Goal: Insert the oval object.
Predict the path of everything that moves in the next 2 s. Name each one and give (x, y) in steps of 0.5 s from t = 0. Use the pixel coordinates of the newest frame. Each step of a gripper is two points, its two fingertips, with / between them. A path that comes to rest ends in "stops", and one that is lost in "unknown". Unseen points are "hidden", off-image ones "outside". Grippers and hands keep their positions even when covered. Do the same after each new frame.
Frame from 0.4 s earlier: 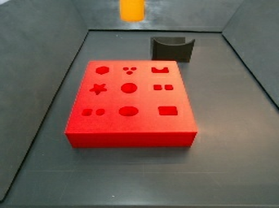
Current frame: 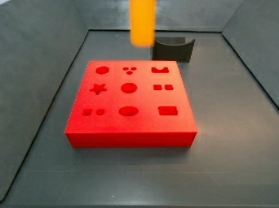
orange oval peg: (142, 22) (144, 53) (138, 80) (130, 86) (122, 91)
robot gripper: outside (129, 49)/(160, 49) (124, 78)/(152, 74) (116, 84)/(143, 82) (108, 90)/(135, 90)

